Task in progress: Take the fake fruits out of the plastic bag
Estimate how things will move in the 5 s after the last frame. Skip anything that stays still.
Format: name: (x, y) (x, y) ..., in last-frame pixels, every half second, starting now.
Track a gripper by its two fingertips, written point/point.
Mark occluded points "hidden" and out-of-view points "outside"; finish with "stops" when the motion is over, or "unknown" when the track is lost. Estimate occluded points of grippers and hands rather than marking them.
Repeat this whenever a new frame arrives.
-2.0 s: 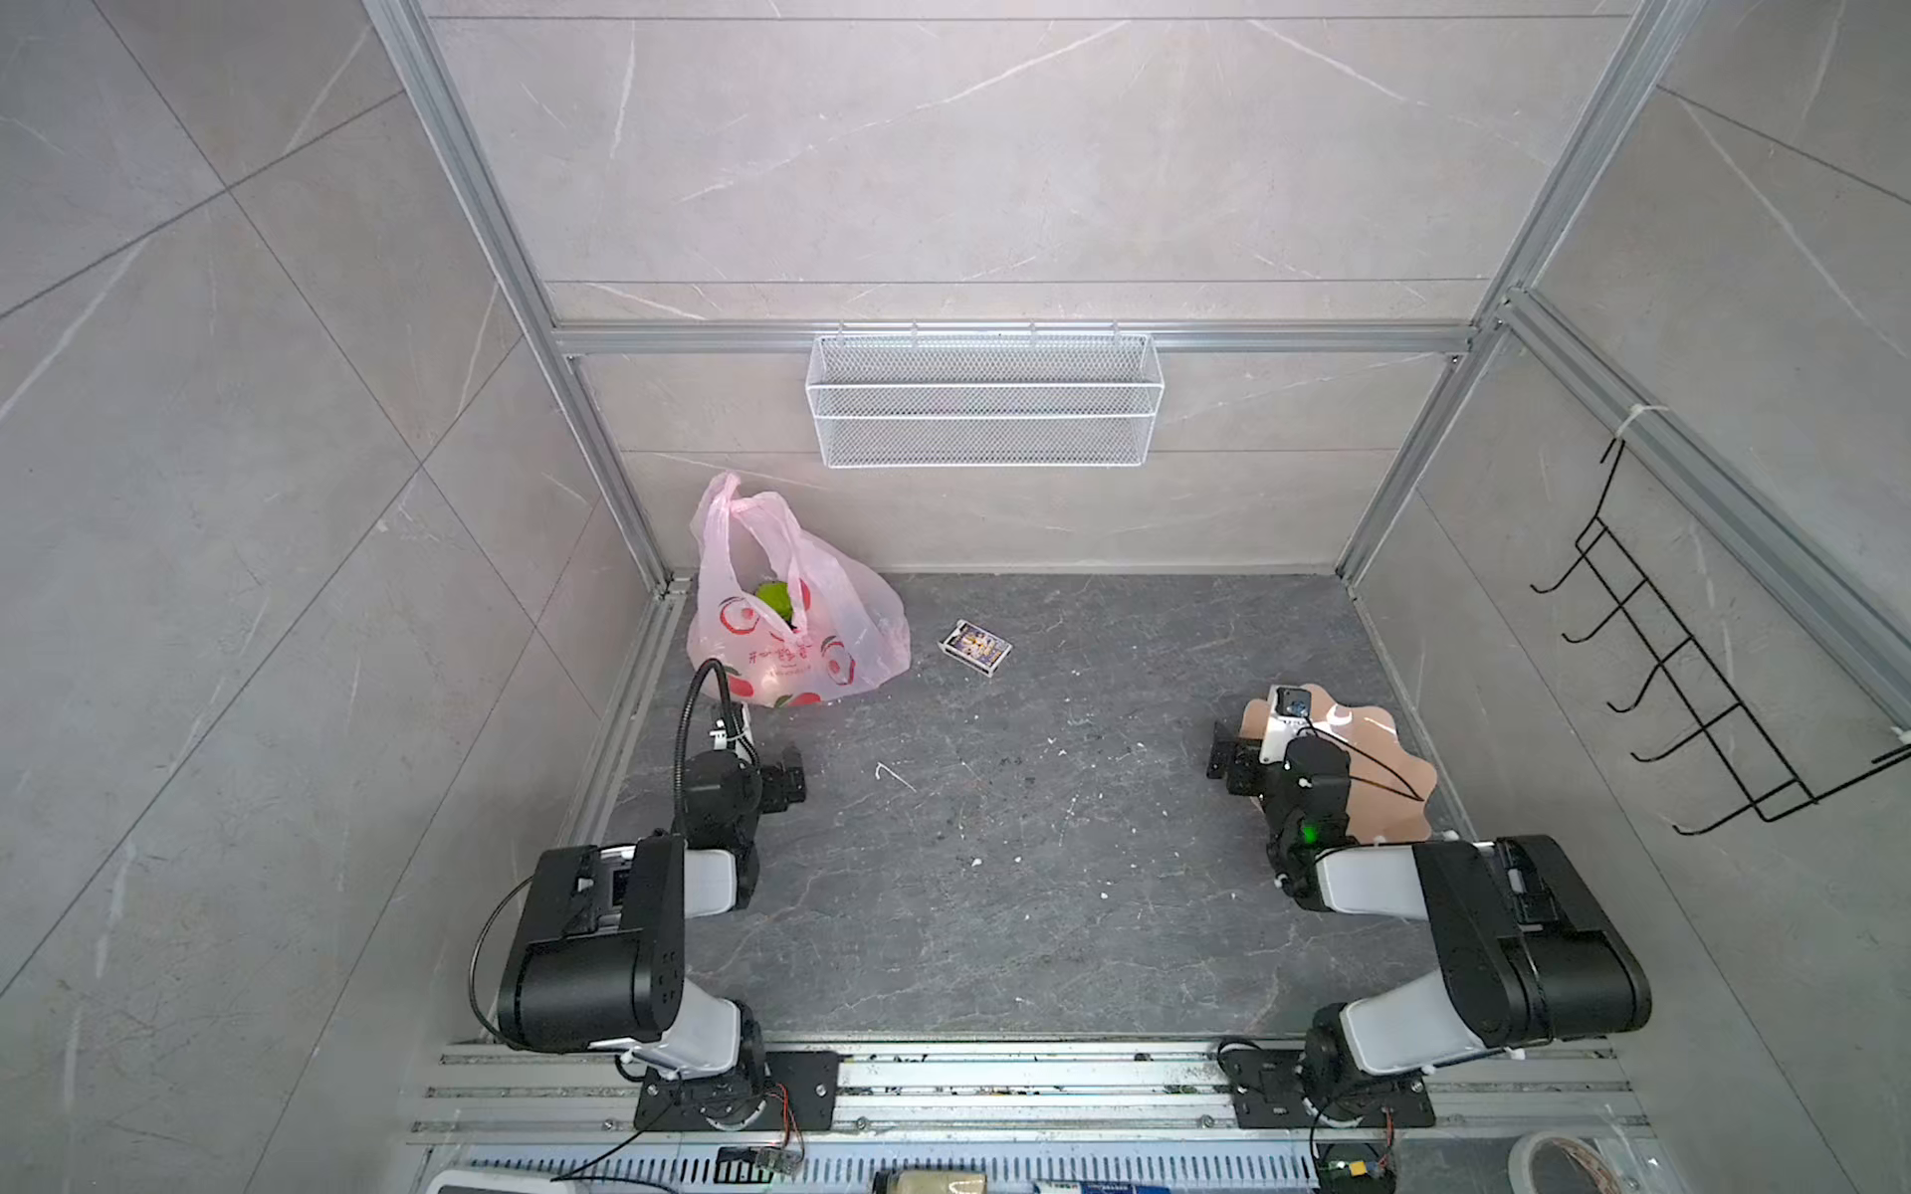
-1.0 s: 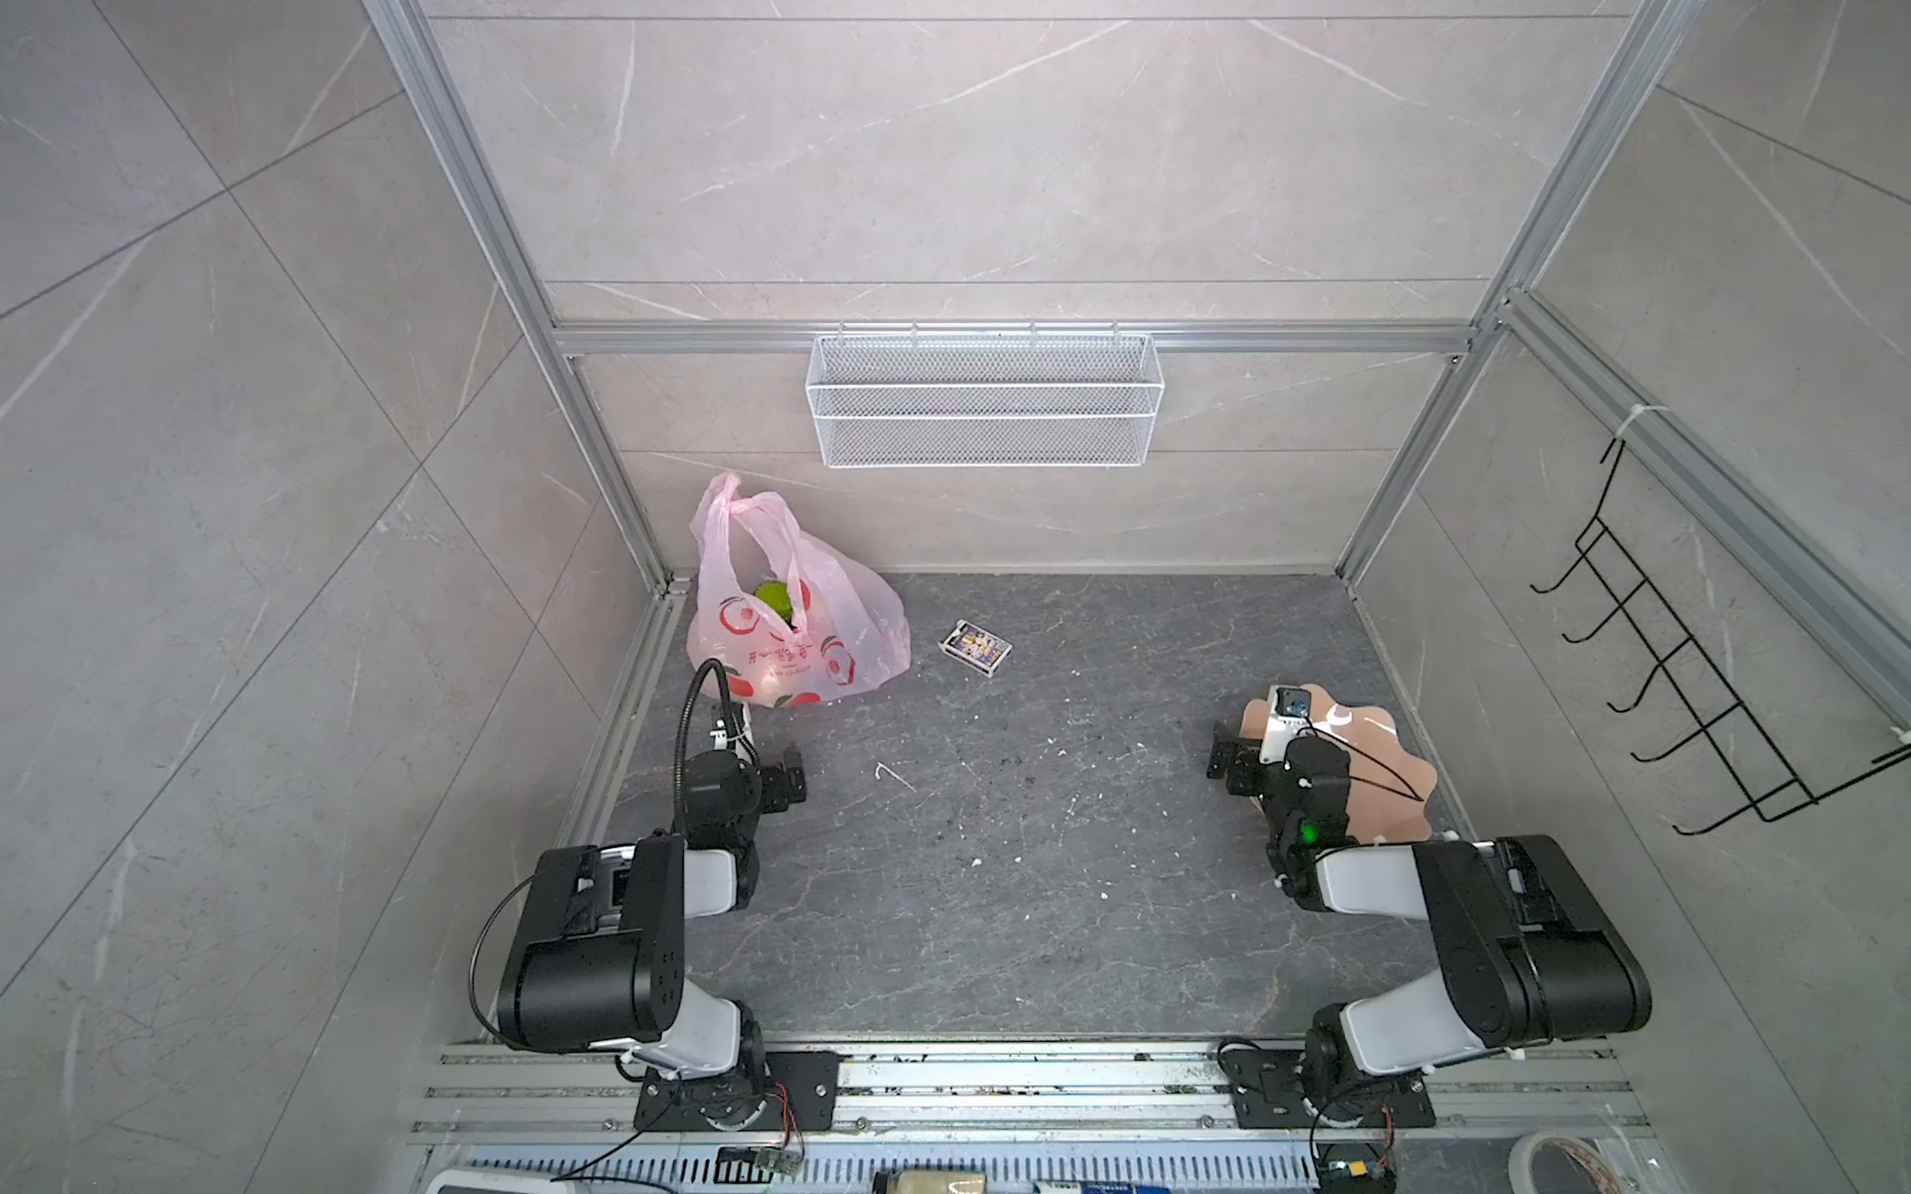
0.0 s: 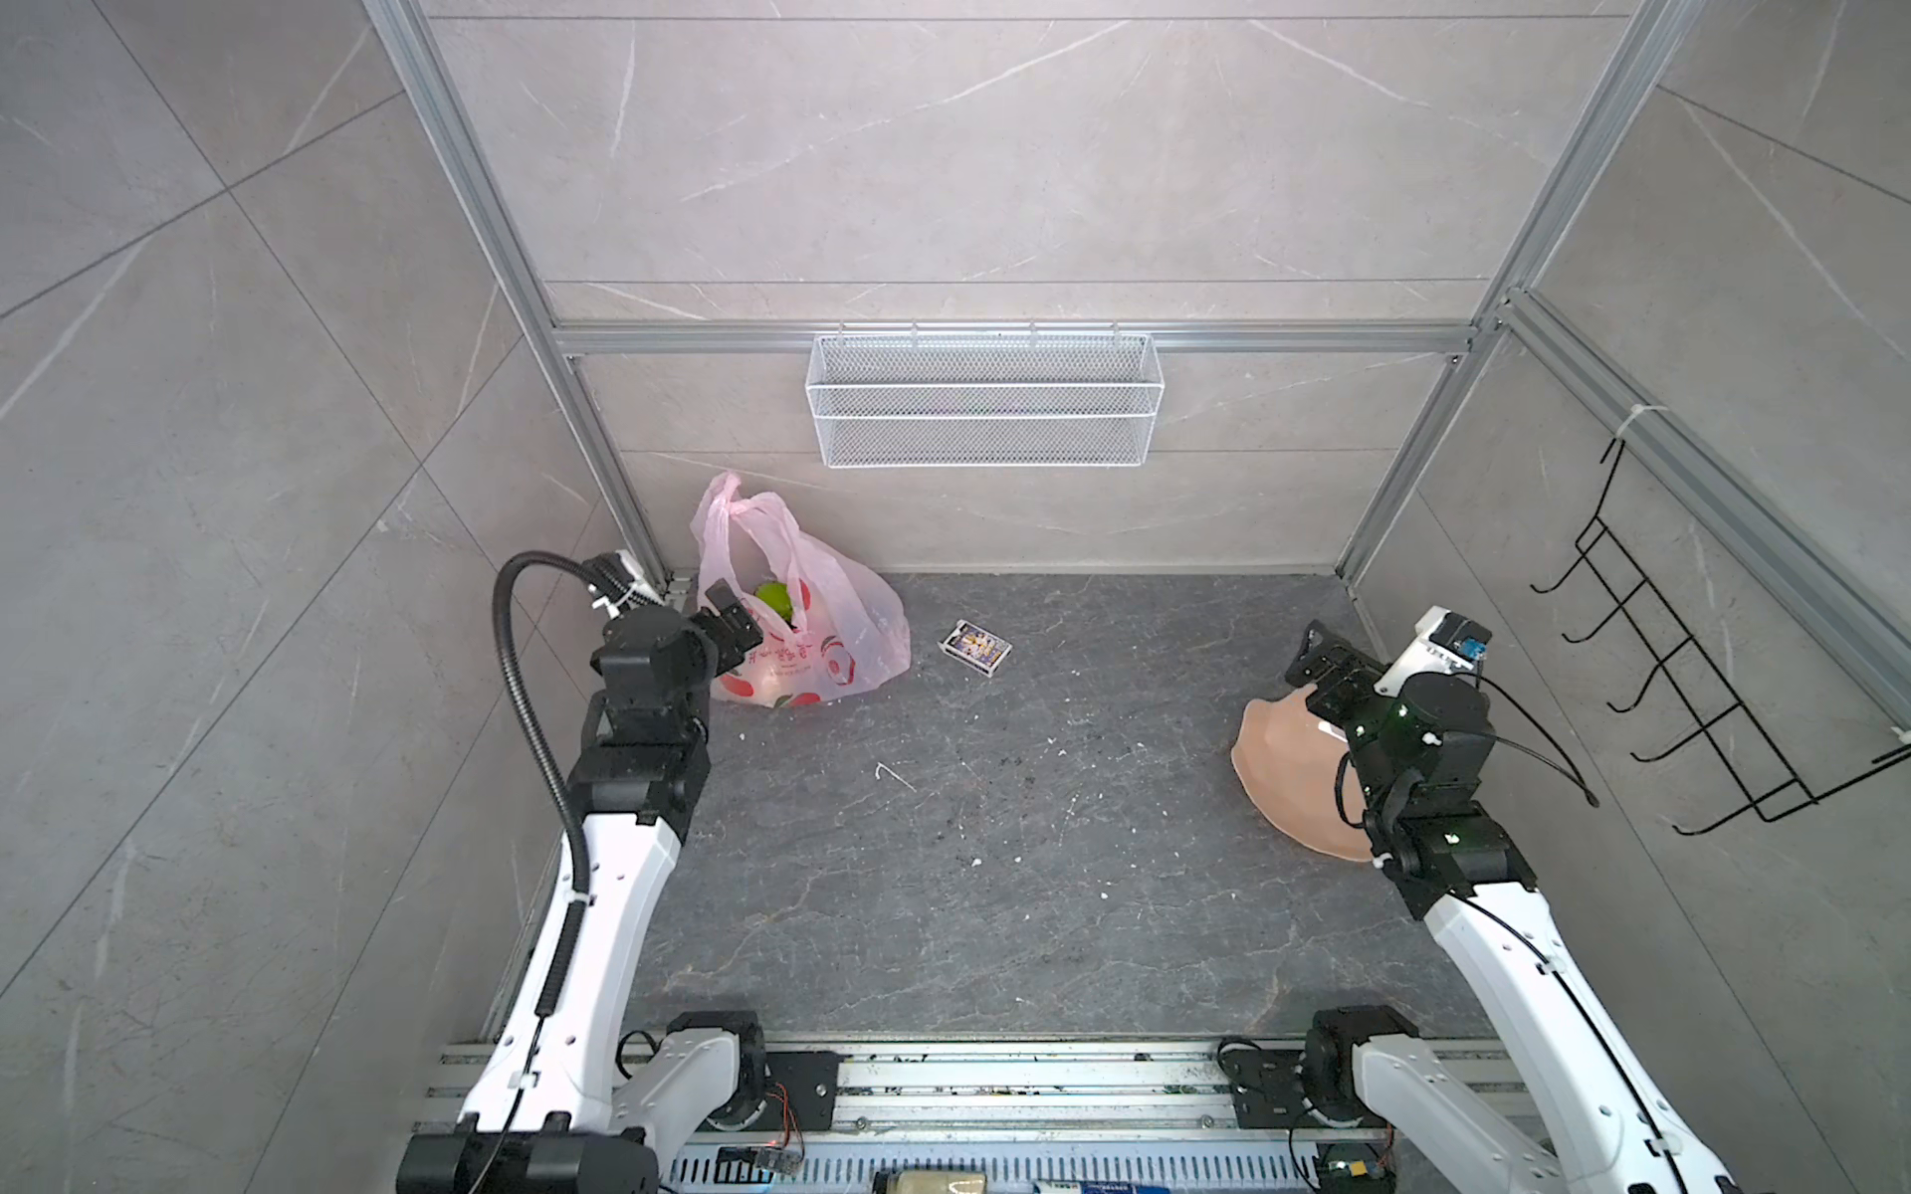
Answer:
pink plastic bag: (794, 609) (794, 609) (794, 612) (800, 645) (884, 776) (1000, 845) (976, 851) (917, 841) stops
left gripper: (735, 594)/(758, 633) (764, 549)/(770, 585) (735, 546)/(737, 558) (776, 615)/(779, 624) (938, 710)/(944, 719) (1099, 794)/(1105, 800) (979, 818)/(985, 827) (906, 804)/(912, 813) (882, 800)/(888, 809) stops
right gripper: (1314, 627)/(1290, 675) (1299, 660)/(1278, 704) (1290, 678)/(1272, 719) (1254, 672)/(1242, 710) (1185, 660)/(1183, 701) (1183, 666)/(1179, 710) (1111, 693)/(1126, 740) (983, 749)/(1017, 795) (917, 774)/(960, 821) (908, 757)/(924, 800) (920, 745)/(938, 794)

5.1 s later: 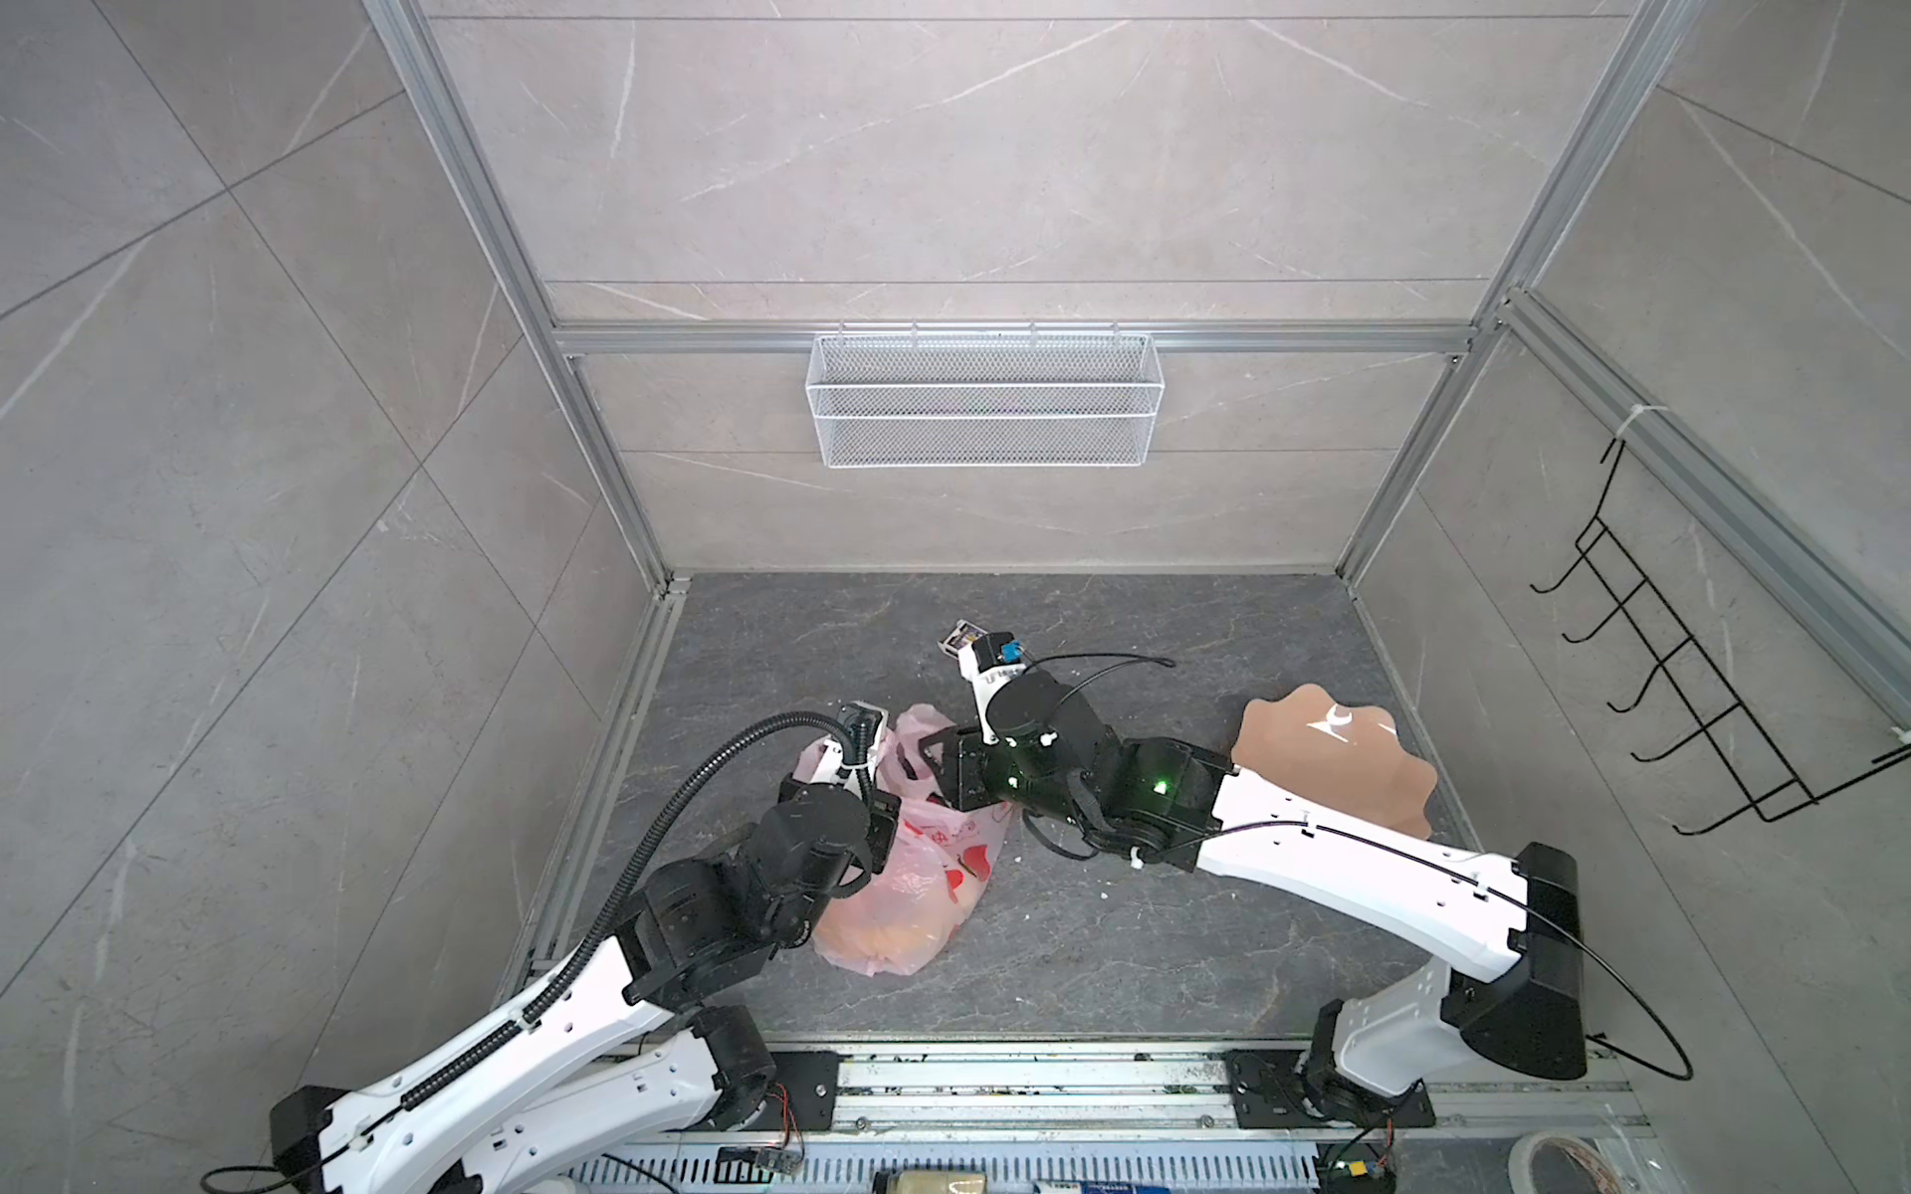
pink plastic bag: (905, 845) (966, 788) (1031, 724) (1018, 733) (1013, 732) (1012, 734) (1010, 741) (1015, 751) (1012, 759) (997, 761) (996, 762)
green fake fruit: hidden hidden (1036, 686) (1024, 696) (1021, 701) (1021, 701) (1021, 702) (1009, 712) (973, 731) hidden hidden
fake orange: hidden hidden (1007, 704) (996, 717) (994, 727) (994, 728) (994, 728) hidden (933, 736) stops
left gripper: (884, 803)/(890, 812) (898, 749)/(901, 760) (900, 699)/(901, 711) (879, 716)/(882, 730) (889, 691)/(885, 730) (985, 691)/(966, 723) (986, 696)/(966, 719) (945, 712)/(936, 724) (905, 732)/(905, 744) stops
right gripper: (923, 743)/(944, 794) (1062, 701)/(1063, 714) (1168, 668)/(1168, 680) (1173, 726)/(1173, 738) (1164, 735)/(1164, 747) (1159, 734)/(1159, 746) (1163, 734)/(1163, 746) (1182, 728)/(1182, 740) (1193, 697)/(1193, 716) (1122, 683)/(1128, 730) (1043, 743)/(1076, 786)

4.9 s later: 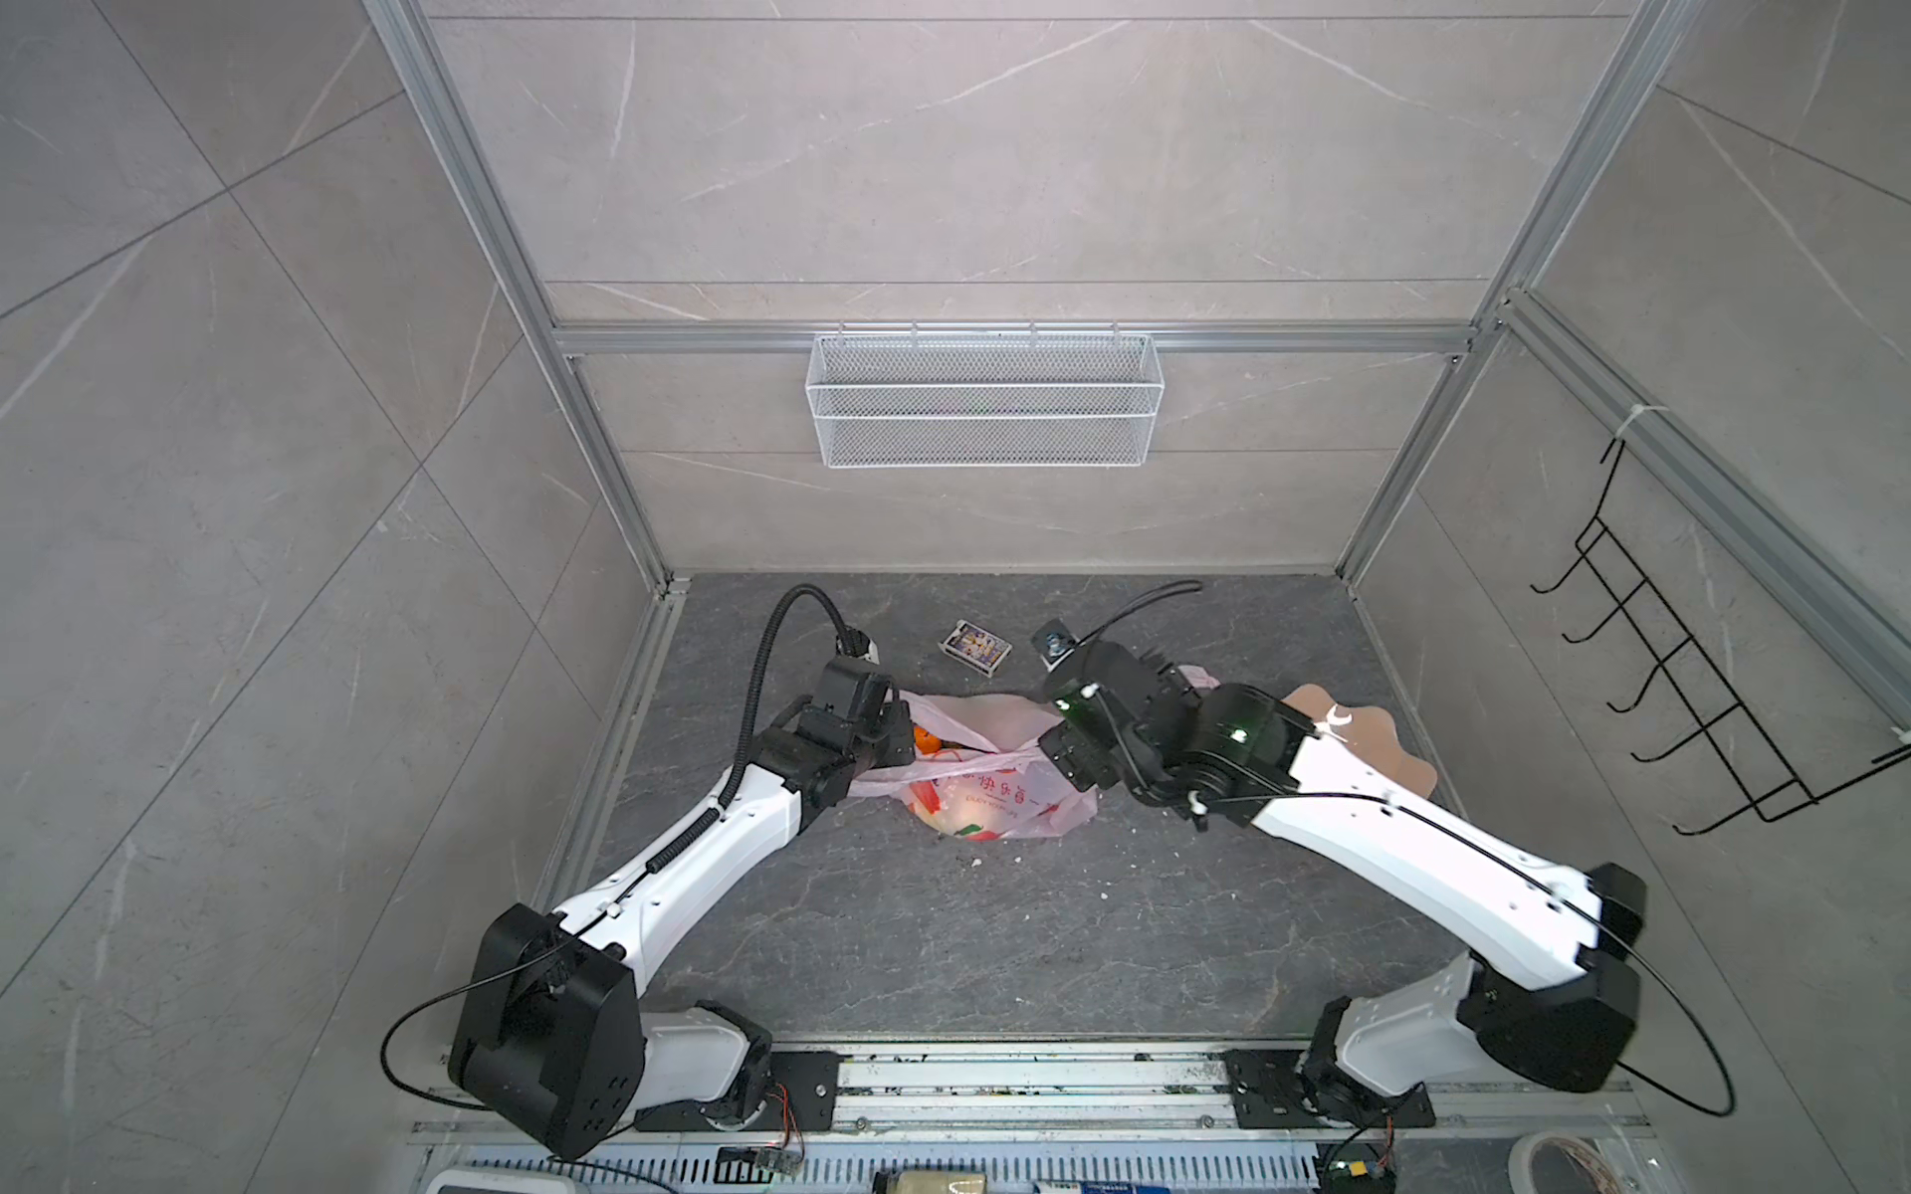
pink plastic bag: (997, 761) (991, 764) (982, 764) (990, 756) (995, 752) (995, 751) (988, 755) (978, 756) (957, 748) stops
fake orange: (926, 740) (923, 740) (923, 740) (919, 748) (918, 753) (917, 755) (917, 755) (911, 755) (883, 755) (897, 767) (905, 771)
left gripper: (905, 734)/(905, 746) (902, 737)/(902, 749) (902, 743)/(902, 755) (893, 761)/(893, 773) (893, 767)/(893, 779) (893, 771)/(893, 783) (895, 774)/(895, 786) (886, 777)/(886, 789) (834, 781)/(834, 793) (853, 756)/(853, 768) (877, 763)/(877, 775)
right gripper: (1045, 740)/(1078, 785) (1033, 752)/(1069, 788) (1024, 743)/(1057, 776) (1082, 677)/(1090, 687) (1098, 657)/(1103, 670) (1096, 654)/(1101, 668) (1066, 677)/(1075, 688) (1049, 690)/(1060, 699) (1083, 660)/(1087, 671) (1075, 680)/(1079, 692) (1084, 694)/(1087, 706)

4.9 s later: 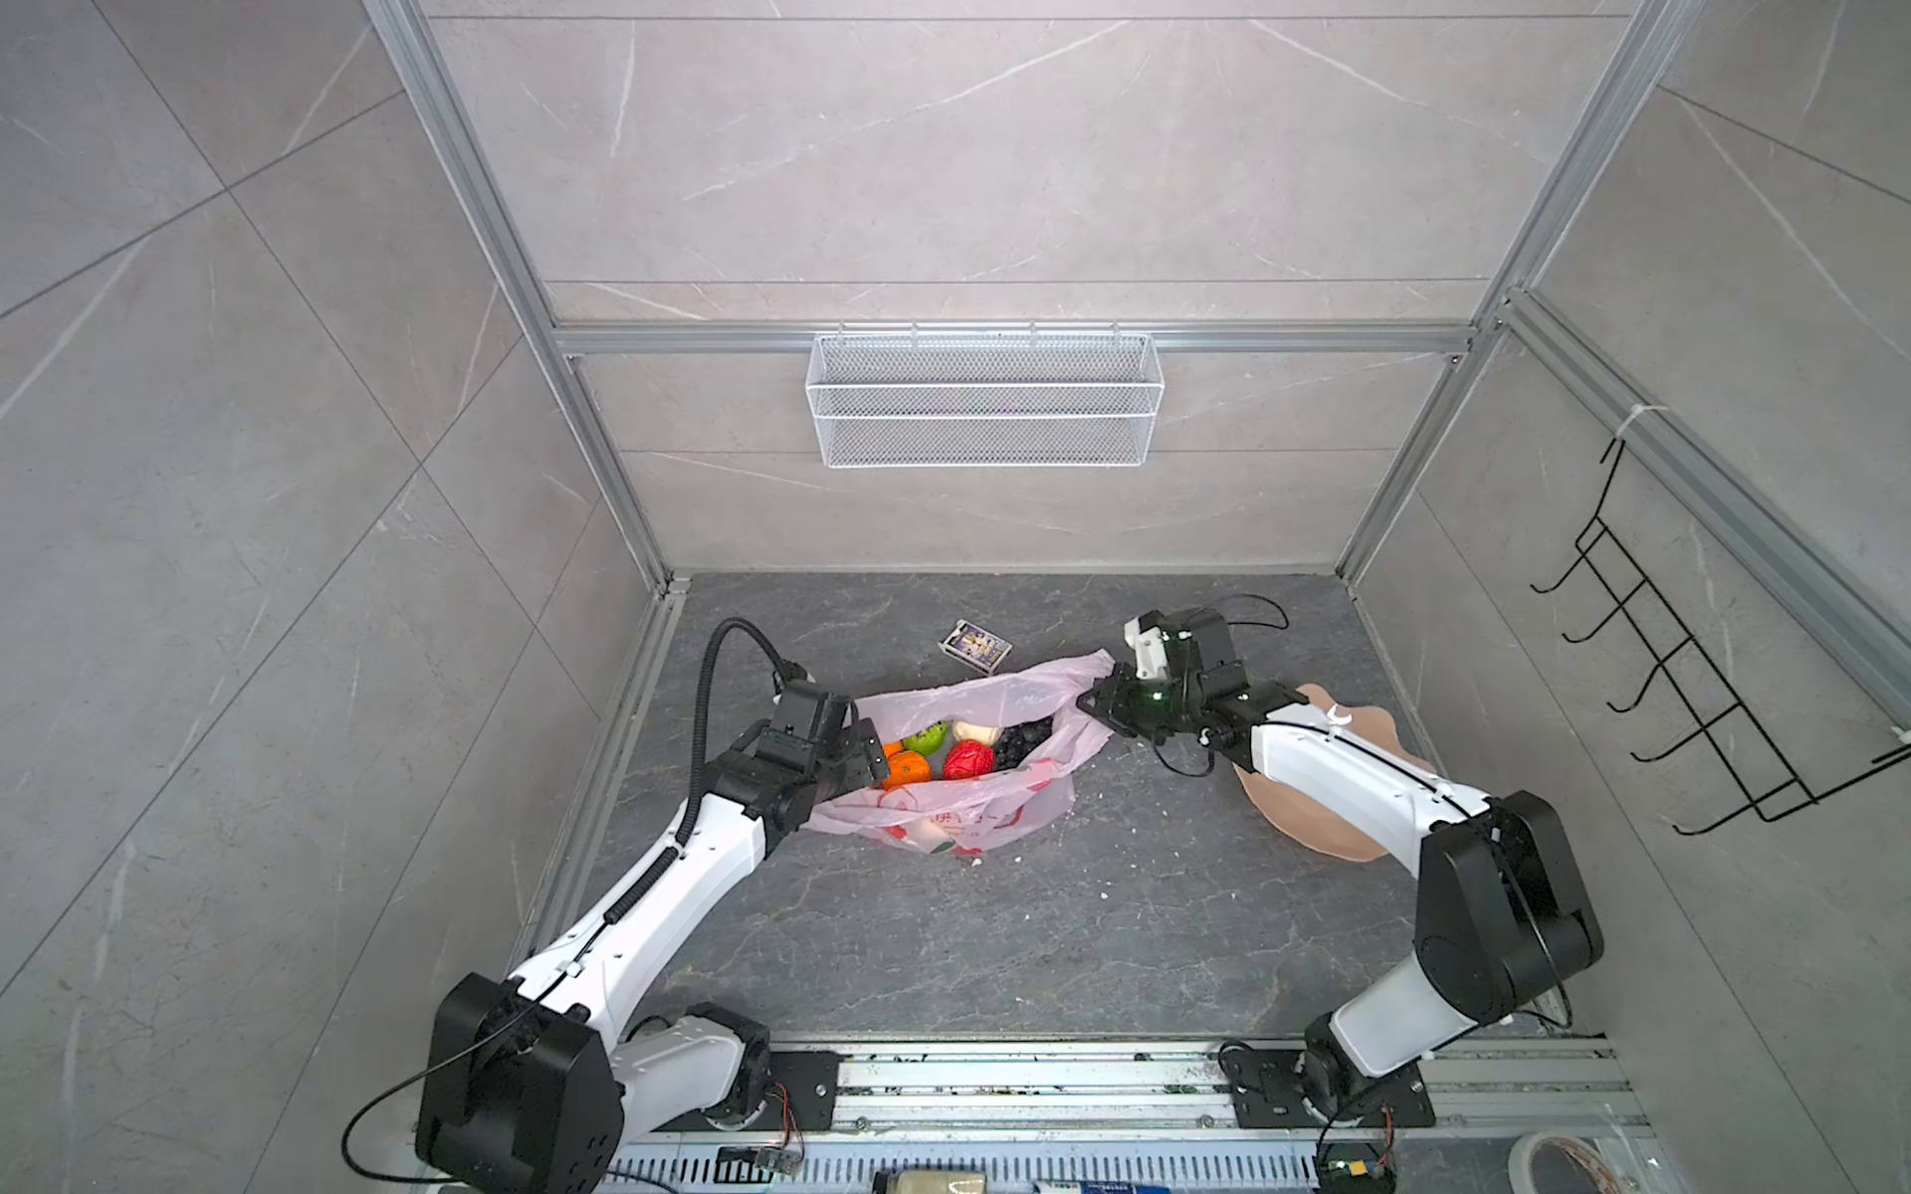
left gripper: (878, 755)/(878, 767) (875, 794)/(875, 806) (865, 796)/(865, 808) (882, 804)/(882, 816) (896, 811)/(896, 823) (908, 793)/(904, 815) (923, 772)/(915, 801) (938, 750)/(926, 788) (954, 761)/(941, 802) (959, 746)/(943, 784) (918, 747)/(906, 774)
right gripper: (1081, 696)/(1084, 707) (1096, 690)/(1099, 701) (1088, 672)/(1091, 684) (1089, 659)/(1087, 695) (1040, 702)/(1042, 739) (1030, 723)/(1036, 753) (1032, 727)/(1038, 755) (1033, 731)/(1039, 758) (1033, 731)/(1039, 758) (1033, 731)/(1039, 758) (1048, 738)/(1053, 759)

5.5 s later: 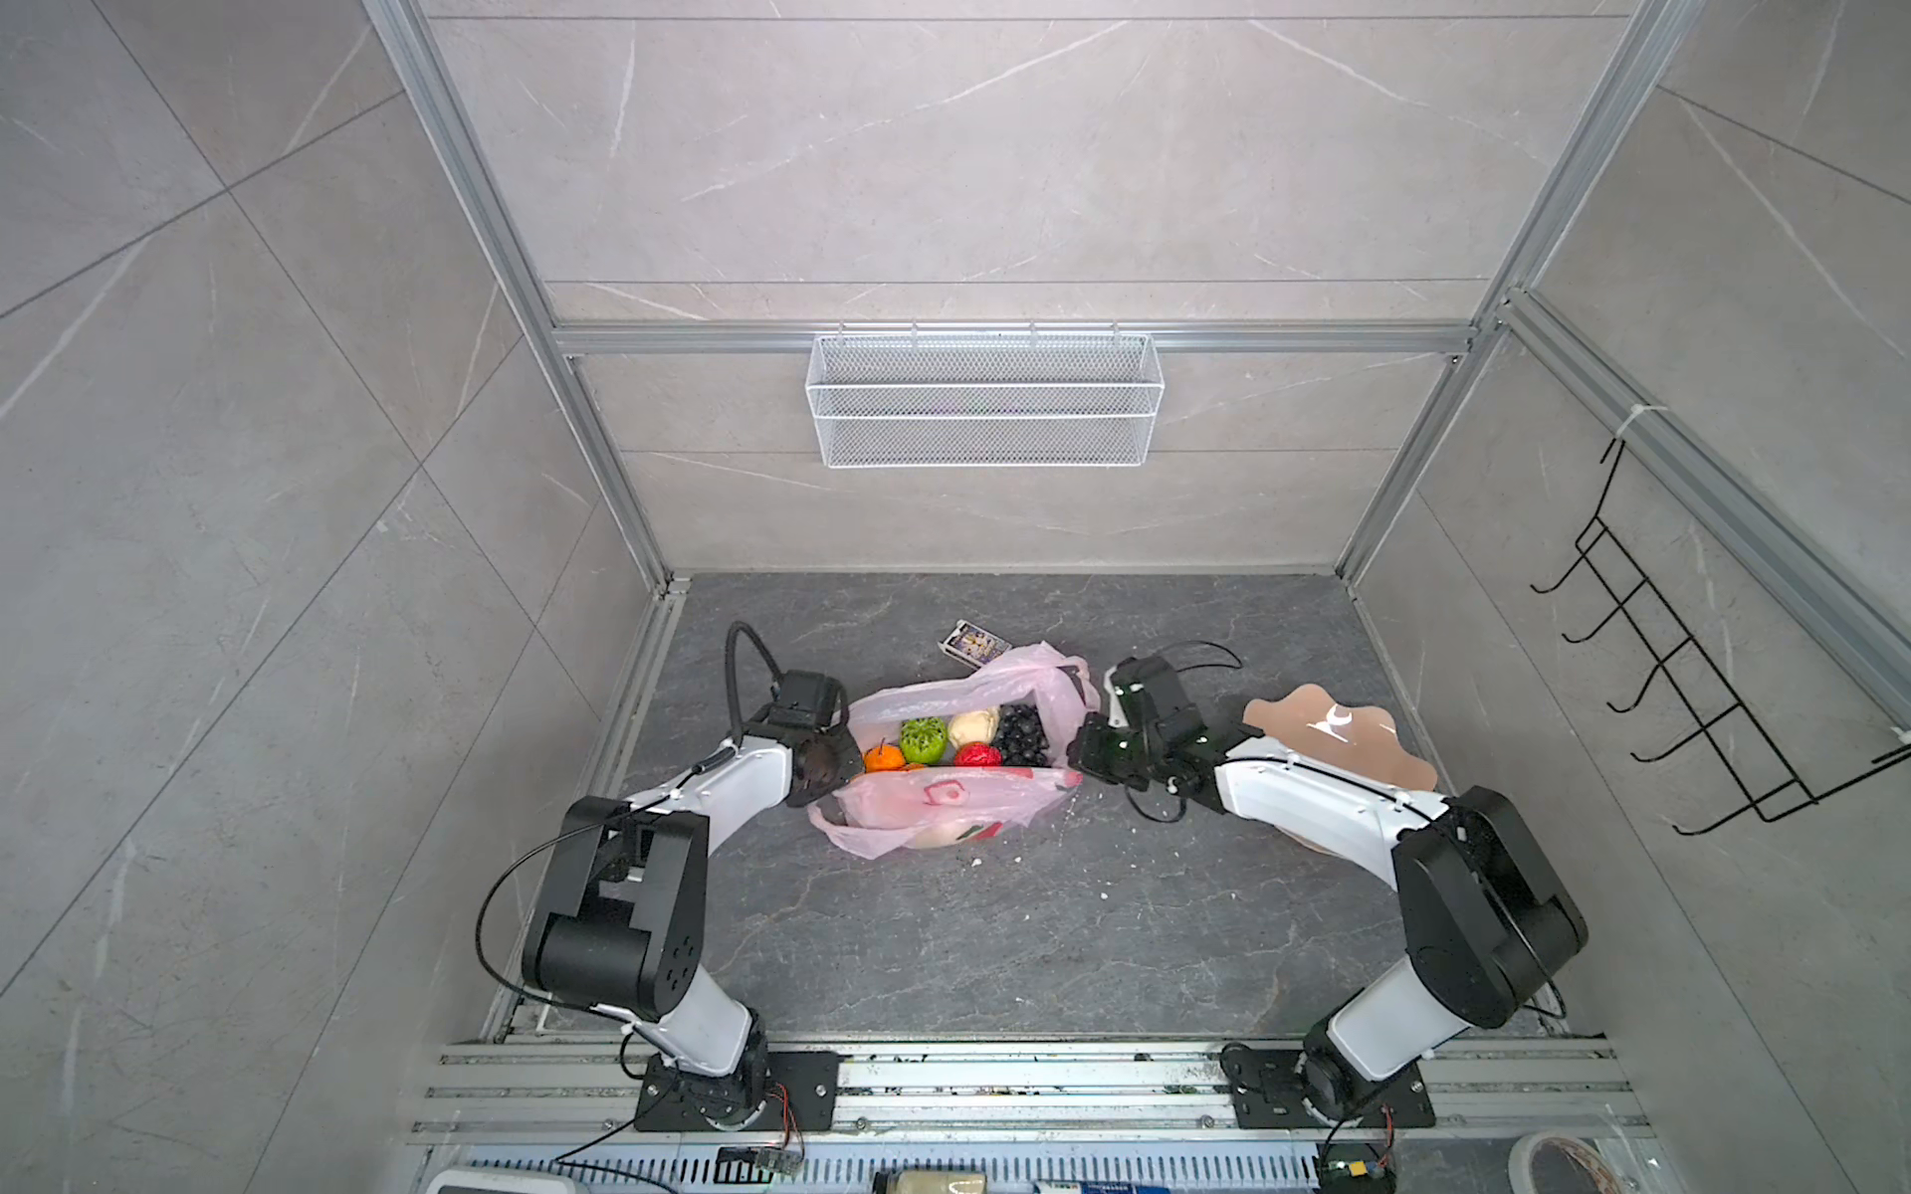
pink plastic bag: (952, 755) (944, 751) (942, 743) (944, 752) (941, 761) (935, 761) (937, 763) (931, 758) (929, 755) (932, 758) (880, 758)
green fake fruit: (923, 740) (906, 736) (897, 730) (896, 731) (896, 742) (896, 740) (895, 743) (892, 741) (890, 740) (898, 745) (854, 752)
fake orange: (911, 770) (907, 772) (903, 773) (902, 776) (902, 779) (902, 779) (899, 782) (899, 782) (899, 782) (900, 780) (856, 787)
small fake orange: (884, 758) (872, 757) (867, 757) (866, 761) (863, 767) (866, 764) (863, 770) (861, 770) (860, 770) (863, 770) (818, 780)
red fake apple: (976, 761) (958, 756) (948, 755) (947, 755) (947, 755) (947, 755) (946, 755) (944, 753) (944, 752) (947, 752) (900, 757)
dark fake grapes: (1021, 740) (1002, 740) (994, 736) (994, 737) (994, 737) (992, 740) (991, 737) (985, 731) (982, 728) (989, 730) (940, 730)
beige fake fruit: (973, 728) (953, 719) (945, 709) (944, 710) (941, 716) (941, 716) (940, 716) (936, 712) (935, 710) (939, 715) (891, 719)
pale yellow fake fruit: hidden (952, 794) (951, 794) (950, 794) (950, 797) (950, 794) (946, 797) (944, 795) (944, 794) (944, 794) (901, 796)
left gripper: (851, 758)/(848, 770) (835, 748)/(832, 760) (833, 741)/(830, 753) (830, 746)/(827, 758) (836, 763)/(833, 775) (847, 756)/(844, 768) (852, 795)/(849, 807) (857, 805)/(854, 817) (860, 809)/(857, 821) (857, 815)/(854, 827) (812, 826)/(810, 838)
right gripper: (1072, 749)/(1075, 761) (1053, 730)/(1062, 752) (1030, 697)/(1044, 733) (996, 667)/(1018, 703) (1016, 660)/(1024, 674) (1007, 665)/(1013, 677) (1011, 665)/(1016, 679) (997, 641)/(999, 668) (1007, 670)/(1009, 704) (1029, 724)/(1032, 748) (966, 720)/(971, 734)

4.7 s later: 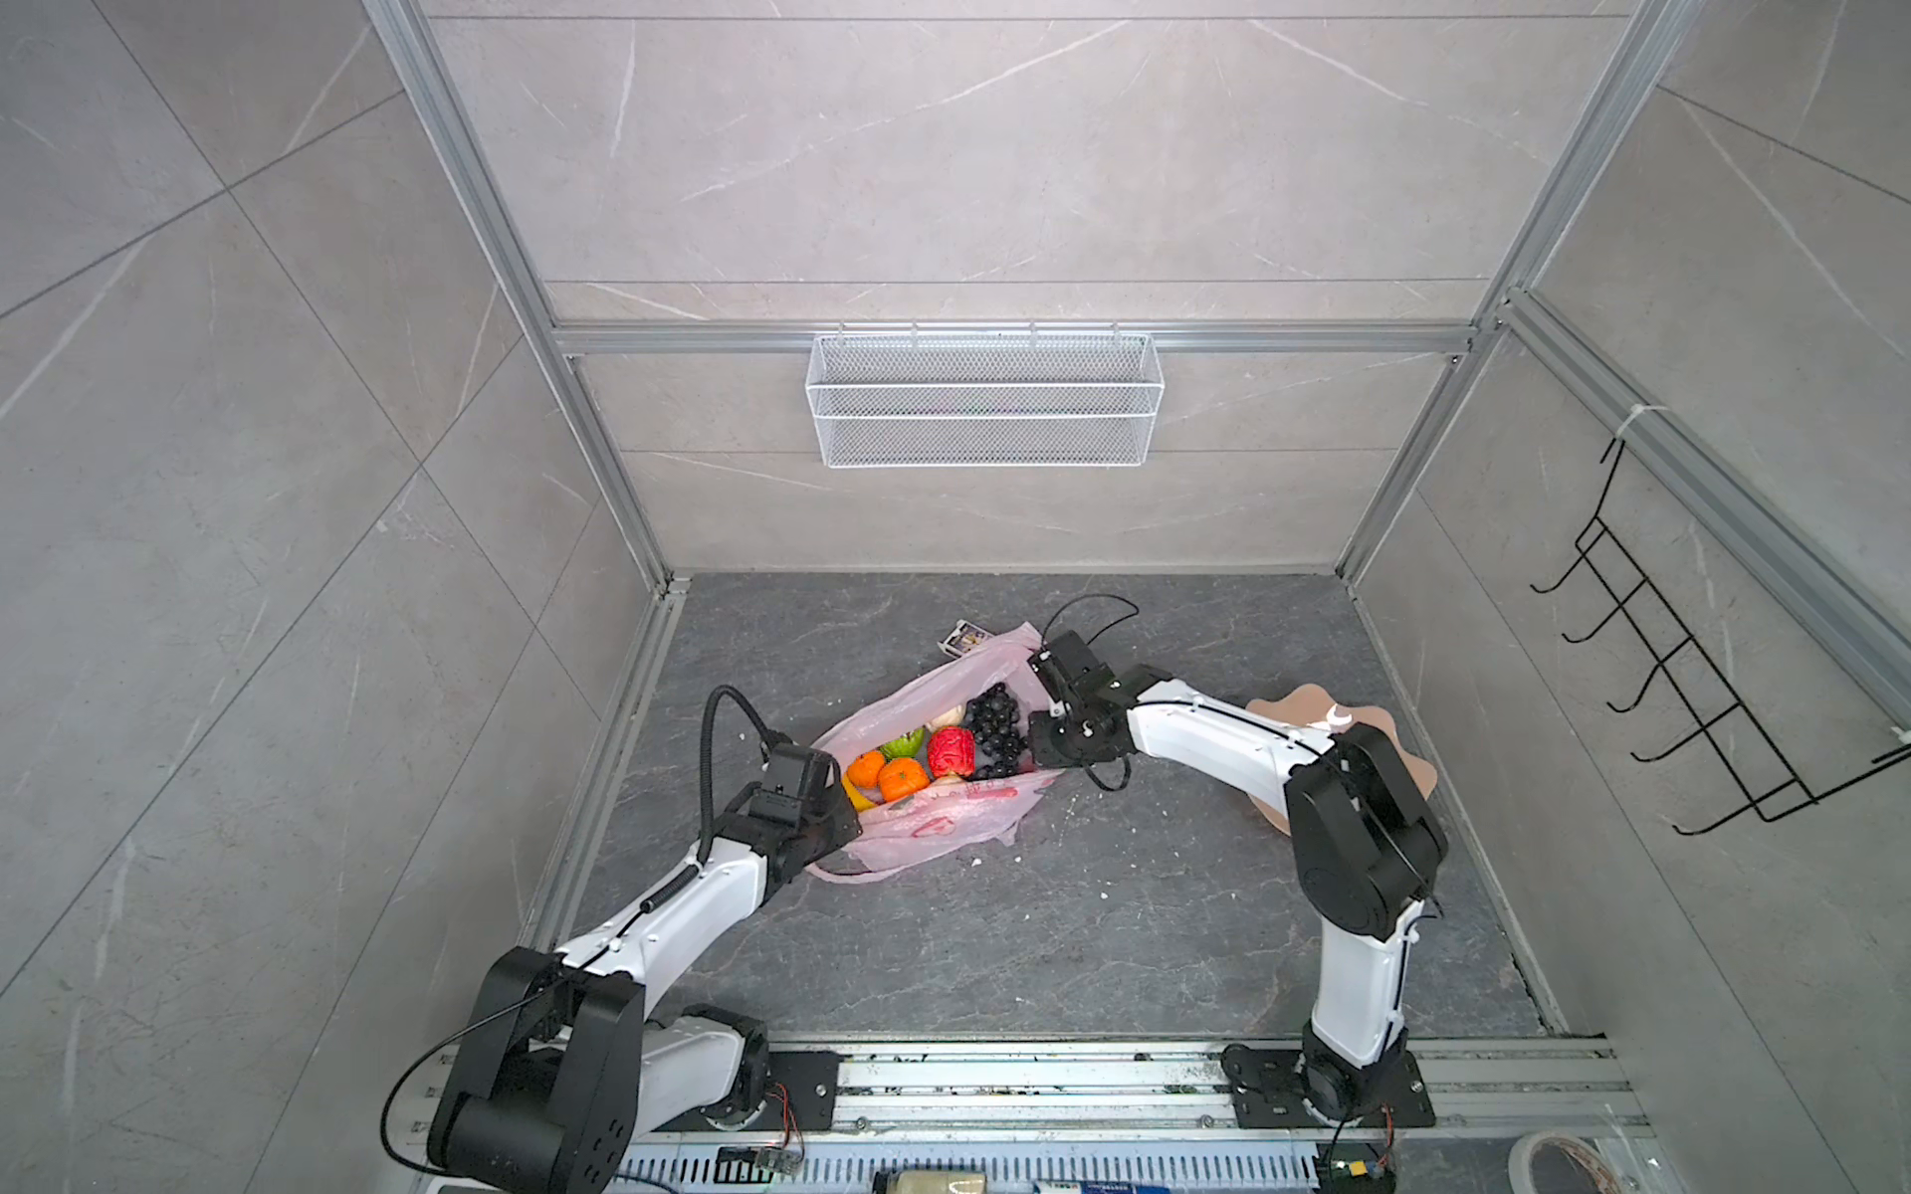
pink plastic bag: (935, 761) (833, 755) (854, 749) (869, 749) stops
peach scalloped plate: (1335, 773) (1335, 773) (1335, 773) (1335, 773) (1335, 773) (1335, 773) (1335, 773) (1327, 776) (1309, 785) (1219, 816) (1146, 849)
green fake fruit: (905, 749) (809, 755) (806, 746) (818, 728) stops
fake orange: (902, 779) (815, 794) (833, 788) (833, 764) (830, 767) stops
small fake orange: (866, 770) (776, 788) hidden hidden (791, 758) (794, 761) stops
red fake apple: (950, 752) (857, 761) (857, 746) (869, 731) stops
dark fake grapes: (994, 731) (893, 728) (890, 716) (908, 713) stops
beige fake fruit: (944, 719) (845, 719) (833, 716) (851, 704) stops
pale yellow fake fruit: (944, 794) (863, 797) (881, 788) stops
left gripper: (854, 821)/(851, 833) (776, 830)/(773, 842) (827, 812)/(824, 824) (824, 782)/(821, 794) (803, 803)/(800, 815) (813, 809)/(810, 821) (824, 815)/(820, 826) (823, 821)/(820, 833) (821, 835)/(818, 847) stops
right gripper: (1036, 740)/(1039, 755) (905, 701)/(911, 716) (926, 675)/(929, 698) (967, 704)/(970, 728) (955, 666)/(955, 707) (1071, 699)/(1093, 732) (1187, 732)/(1230, 757) (1207, 760)/(1238, 770) (1201, 778)/(1220, 784) (1116, 831)/(1131, 836) (1036, 877)/(1051, 881)

